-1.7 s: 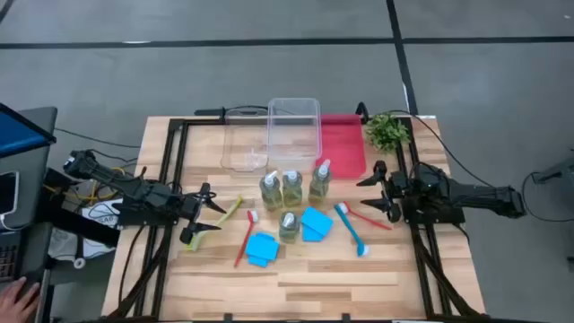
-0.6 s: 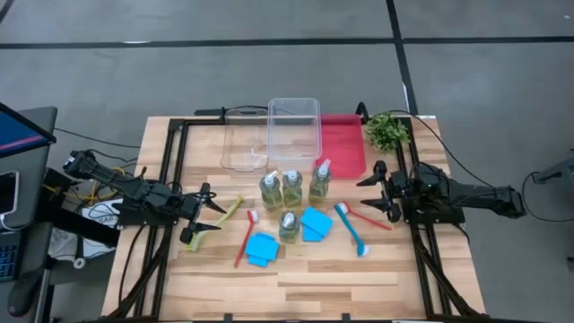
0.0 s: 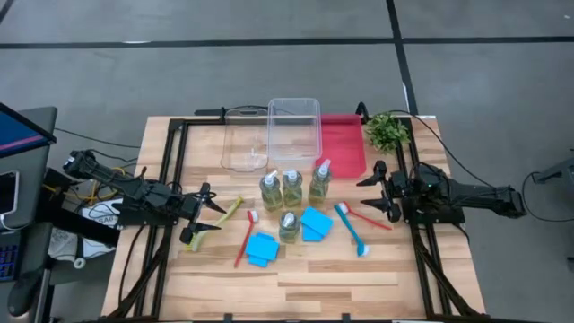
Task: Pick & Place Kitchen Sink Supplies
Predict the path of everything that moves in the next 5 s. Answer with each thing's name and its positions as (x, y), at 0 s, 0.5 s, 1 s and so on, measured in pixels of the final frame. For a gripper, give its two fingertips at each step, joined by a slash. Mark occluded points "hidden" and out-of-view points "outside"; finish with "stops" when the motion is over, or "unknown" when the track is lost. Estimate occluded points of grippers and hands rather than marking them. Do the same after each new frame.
left gripper: (227, 213)/(222, 229) (226, 212)/(221, 227) (225, 209)/(219, 225) (222, 205)/(214, 220) (217, 193)/(211, 209) (213, 178)/(210, 194) (220, 175)/(220, 191) (238, 170)/(243, 186) (243, 174)/(246, 190) stops
right gripper: (356, 185)/(360, 202) (356, 185)/(360, 202) (356, 185)/(360, 202) (360, 176)/(364, 193) (369, 160)/(372, 177) (378, 143)/(377, 158) (372, 144)/(370, 158) (356, 158)/(354, 173) (341, 161)/(338, 177) (332, 161)/(329, 178) (331, 161)/(328, 178)

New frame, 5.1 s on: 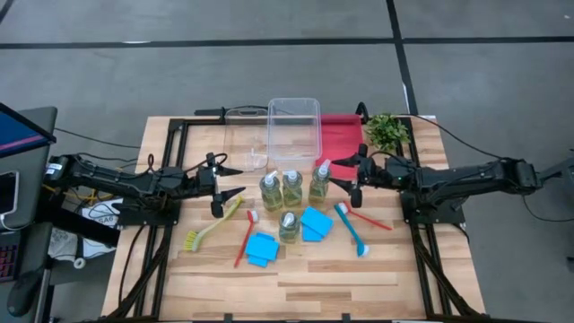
soap pump bottle: (320, 182) (320, 182) (320, 182) (320, 182) (320, 182) (320, 182) (320, 182) (320, 182) (319, 178) (318, 173) (317, 169)
right gripper: (330, 161)/(327, 179) (325, 161)/(322, 179) (324, 160)/(320, 178) (318, 159)/(314, 176) (317, 159)/(312, 175) (317, 159)/(312, 175) (316, 162)/(313, 173) (316, 163)/(313, 172) (314, 159)/(311, 168) (311, 155)/(308, 163) (309, 150)/(306, 158)

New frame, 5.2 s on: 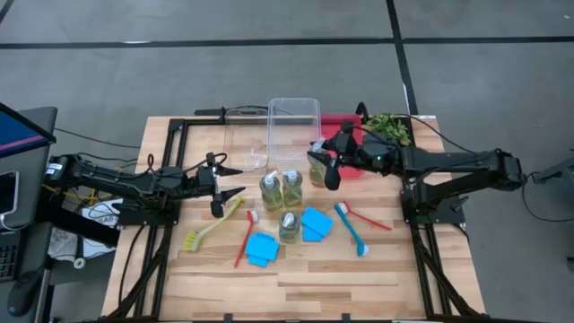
soap pump bottle: (317, 163) (323, 137) (322, 113) (309, 97) (304, 100) (306, 109) (307, 116) (307, 118) (308, 122) stops
right gripper: (309, 143)/(307, 152) (317, 116)/(314, 124) (321, 86)/(316, 94) (307, 69)/(301, 75) (300, 73)/(293, 78) (300, 83)/(293, 90) (298, 91)/(292, 96) (299, 92)/(293, 98) (300, 99)/(293, 105) (301, 102)/(294, 108) (301, 105)/(295, 111)

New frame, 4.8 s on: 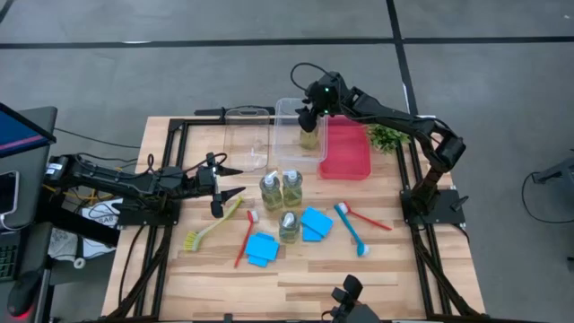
left gripper: (243, 171)/(246, 188) (243, 171)/(246, 188) (243, 171)/(246, 188) (243, 171)/(246, 188) (243, 171)/(246, 188) (243, 171)/(246, 187) (243, 170)/(246, 187) (248, 171)/(251, 187) (262, 172)/(265, 188) (276, 168)/(278, 184) (277, 166)/(280, 182)
right gripper: (301, 104)/(295, 110) (301, 107)/(295, 113) (302, 107)/(296, 116) (308, 105)/(301, 118) (320, 104)/(313, 118) (335, 114)/(329, 128) (343, 139)/(339, 154) (343, 161)/(342, 177) (341, 169)/(342, 185) (341, 172)/(342, 188) (340, 176)/(342, 192)

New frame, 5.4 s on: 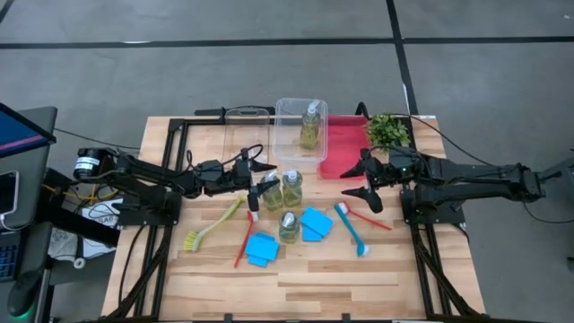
soap pump bottle: (271, 191) (271, 190) (271, 189) (268, 194) (256, 189) (247, 167) (239, 142) (259, 118) (270, 112) (278, 109) (286, 106)
left gripper: (277, 166)/(280, 182) (276, 168)/(279, 181) (276, 169)/(278, 179) (268, 174)/(271, 183) (251, 167)/(252, 176) (237, 144)/(241, 153) (225, 118)/(232, 126) (256, 92)/(264, 98) (270, 84)/(277, 90) (280, 81)/(287, 87) (290, 77)/(296, 83)

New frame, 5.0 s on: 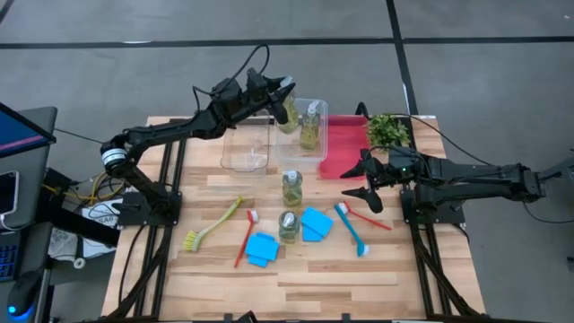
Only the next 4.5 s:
soap pump bottle: (286, 106) (289, 113) (292, 119) (292, 127) stops
left gripper: (290, 77)/(296, 83) (295, 84)/(300, 90) (300, 90)/(305, 97) (298, 99)/(304, 106) (297, 101)/(302, 108) (296, 100)/(302, 108) (294, 99)/(301, 108) (295, 99)/(302, 108) (295, 99)/(304, 109) (288, 94)/(300, 105)

